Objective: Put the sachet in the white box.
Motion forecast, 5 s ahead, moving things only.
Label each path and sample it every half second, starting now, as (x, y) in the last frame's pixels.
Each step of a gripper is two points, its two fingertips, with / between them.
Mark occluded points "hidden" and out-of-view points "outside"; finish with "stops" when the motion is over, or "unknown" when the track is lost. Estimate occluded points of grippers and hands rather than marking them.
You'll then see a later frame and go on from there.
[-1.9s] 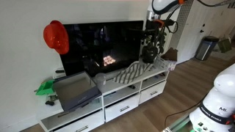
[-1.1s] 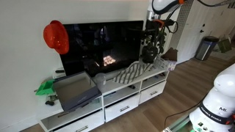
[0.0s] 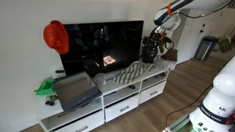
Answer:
gripper: (150, 51)/(143, 49) (151, 57)/(144, 53) (153, 60)/(147, 56) (154, 65)/(149, 60) (154, 64)/(149, 60) (155, 67)/(151, 62) (155, 69)/(151, 64) (154, 70)/(150, 65) (153, 71)/(151, 67) stops

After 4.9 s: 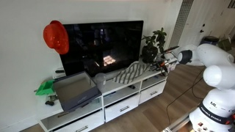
small silvery sachet: (151, 68) (151, 68) (150, 67) (151, 65) (154, 61) (159, 57) (164, 54) (167, 52) (166, 54) (165, 57) (163, 59)
gripper: (153, 71)/(151, 67) (151, 69)/(150, 68) (150, 68)/(150, 68) (152, 66)/(152, 66) (154, 62)/(154, 62) (158, 58)/(158, 58) (164, 51)/(164, 51) (166, 49)/(166, 49) (165, 52)/(165, 52) (167, 53)/(167, 53) (167, 54)/(167, 54)

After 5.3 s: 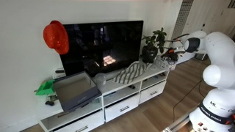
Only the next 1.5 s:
gripper: (167, 56)/(166, 55) (166, 56)/(164, 52) (165, 57)/(161, 51) (166, 60)/(162, 55)

